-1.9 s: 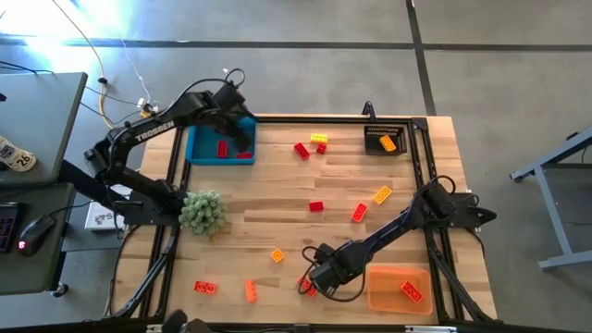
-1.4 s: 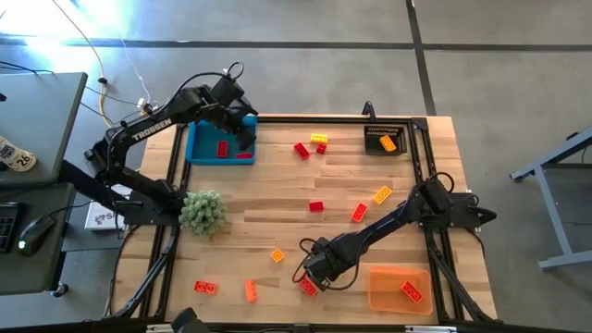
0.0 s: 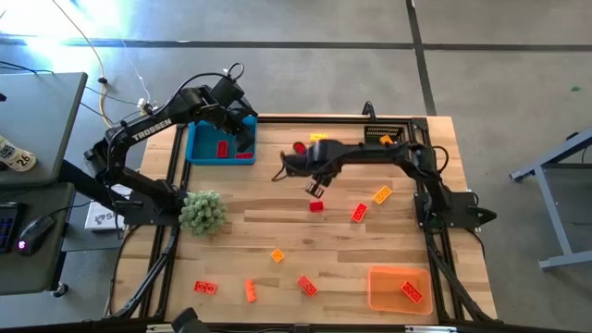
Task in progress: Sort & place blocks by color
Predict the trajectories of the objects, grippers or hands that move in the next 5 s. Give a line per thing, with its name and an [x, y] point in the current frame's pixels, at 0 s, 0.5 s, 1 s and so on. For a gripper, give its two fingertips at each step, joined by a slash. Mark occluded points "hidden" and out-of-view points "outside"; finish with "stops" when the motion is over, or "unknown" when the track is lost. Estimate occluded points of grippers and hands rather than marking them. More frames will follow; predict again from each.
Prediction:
yellow-orange block: hidden [354, 149] [373, 141] hidden hidden hidden hidden [376, 142] [375, 142] hidden hidden
robot's left gripper: [247, 130]/[252, 138] [249, 128]/[254, 137] [268, 111]/[272, 121] [284, 103]/[287, 115] [290, 119]/[294, 128] [297, 119]/[298, 130] [279, 146]/[280, 156] [269, 167]/[270, 177] [256, 186]/[256, 196] [246, 213]/[240, 225] [248, 244]/[238, 253]
robot's right gripper: [327, 175]/[330, 169] [348, 150]/[351, 144] [371, 141]/[375, 136] [380, 140]/[385, 136] [380, 139]/[388, 132] [380, 139]/[388, 132] [377, 141]/[385, 134] [375, 143]/[383, 136] [379, 146]/[387, 140] [370, 149]/[379, 144] [359, 157]/[368, 151]

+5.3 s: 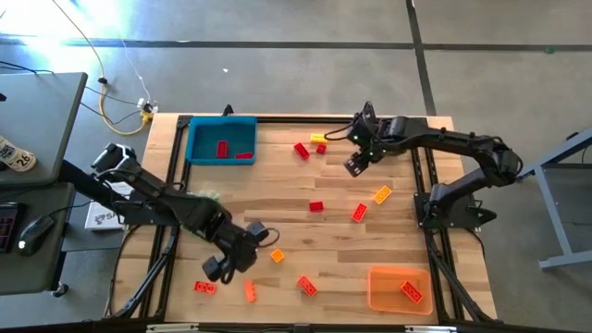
orange block: [251, 290] [251, 290] [251, 290] hidden hidden hidden [278, 251] [294, 224] [306, 210] [311, 204] [317, 204]
robot's left gripper: [255, 260]/[244, 270] [253, 281]/[241, 288] [255, 283]/[243, 288] [257, 281]/[245, 286] [255, 283]/[247, 286] [256, 272]/[253, 275] [272, 243]/[270, 247] [289, 220]/[288, 224] [303, 208]/[303, 212] [309, 202]/[310, 206] [310, 200]/[311, 208]
robot's right gripper: [356, 163]/[364, 157] [353, 168]/[361, 162] [352, 168]/[361, 162] [352, 168]/[361, 162] [352, 167]/[361, 161] [349, 179]/[357, 172] [342, 203]/[350, 196] [319, 218]/[321, 208] [315, 215]/[315, 202] [313, 209]/[315, 196] [315, 205]/[315, 200]

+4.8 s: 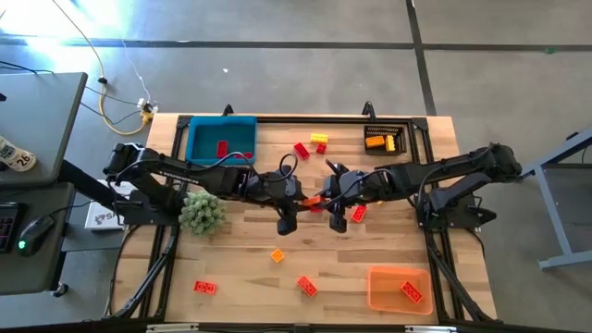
orange block: [313, 201] [325, 210] hidden hidden hidden hidden [378, 282] stops
robot's left gripper: [310, 202]/[310, 207] [310, 199]/[311, 209] [310, 199]/[311, 209] [310, 199]/[311, 210] [307, 200]/[308, 210] [307, 198]/[308, 209] [306, 189]/[308, 199] [304, 174]/[307, 183] [302, 163]/[305, 172] stops
robot's right gripper: [314, 204]/[314, 200] [328, 213]/[328, 209] [362, 249]/[363, 245] [388, 267]/[390, 263] [401, 289]/[402, 285] [399, 292]/[402, 282] [375, 258]/[379, 249] [368, 207]/[372, 198] [375, 190]/[376, 180] [375, 194]/[371, 183] [393, 199]/[389, 189]

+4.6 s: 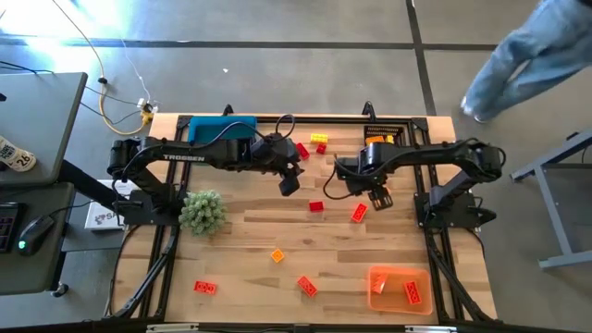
yellow-orange block: [382, 194] hidden hidden hidden hidden hidden hidden hidden [381, 138] stops
robot's left gripper: [301, 161]/[304, 170] [298, 162]/[301, 172] [298, 163]/[301, 172] [298, 163]/[301, 172] [297, 167]/[300, 176] [295, 168]/[298, 176] [295, 167]/[298, 176] [295, 167]/[297, 176] [295, 166]/[297, 177] [306, 164]/[310, 178] [315, 180]/[318, 195]
robot's right gripper: [376, 194]/[372, 183] [391, 199]/[387, 189] [386, 201]/[381, 191] [386, 201]/[384, 195] [370, 178]/[370, 172] [379, 131]/[382, 126] [383, 134]/[387, 130] [382, 140]/[387, 135] [379, 139]/[388, 131] [366, 122]/[376, 114] [357, 118]/[368, 112]

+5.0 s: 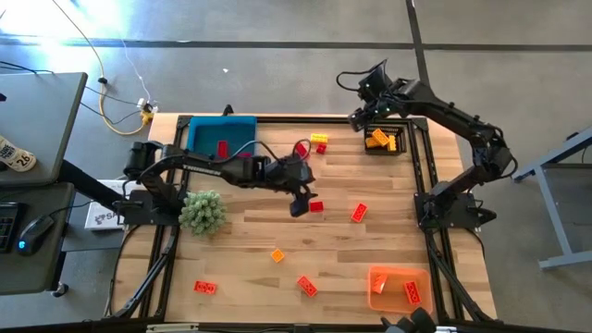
red block: [316, 206] [316, 206] [317, 208] [320, 211] [321, 214] [319, 213] [311, 200] hidden hidden hidden [232, 143]
robot's left gripper: [315, 180]/[318, 195] [317, 196]/[319, 209] [317, 203]/[318, 217] [321, 206]/[321, 219] [324, 207]/[322, 221] [324, 214]/[322, 225] [315, 201]/[315, 208] [291, 148]/[293, 154] [245, 130]/[249, 135] [230, 131]/[236, 135] [233, 140]/[238, 144]
robot's right gripper: [357, 118]/[368, 112] [353, 122]/[364, 116] [352, 124]/[363, 118] [352, 124]/[363, 118] [352, 124]/[363, 118] [353, 124]/[364, 117] [351, 123]/[362, 117] [341, 115]/[351, 109] [326, 109]/[335, 100] [315, 119]/[322, 111] [312, 132]/[319, 124]

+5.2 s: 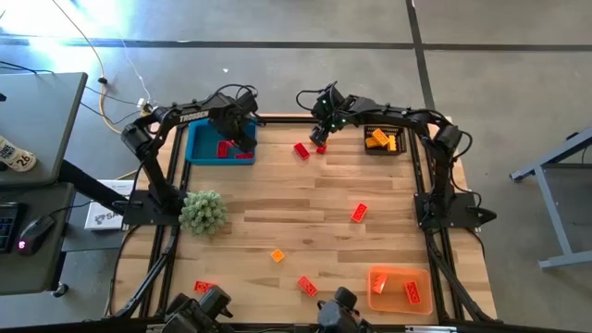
yellow block: hidden hidden hidden hidden [318, 139] [321, 136] [333, 122] hidden hidden hidden hidden
robot's left gripper: [233, 141]/[238, 145] [231, 138]/[240, 145] [236, 127]/[245, 134] [244, 117]/[253, 125] [244, 117]/[253, 125] [244, 117]/[253, 125] [246, 117]/[254, 126] [255, 124]/[260, 135] [259, 130]/[264, 141] [264, 138]/[269, 149] [259, 157]/[265, 168]
robot's right gripper: [312, 135]/[318, 126] [313, 138]/[317, 129] [314, 139]/[319, 129] [315, 144]/[319, 135] [317, 145]/[322, 136] [321, 143]/[324, 139] [332, 129]/[336, 126] [363, 123]/[369, 120] [383, 142]/[389, 139] [380, 142]/[384, 138] [381, 143]/[388, 133]

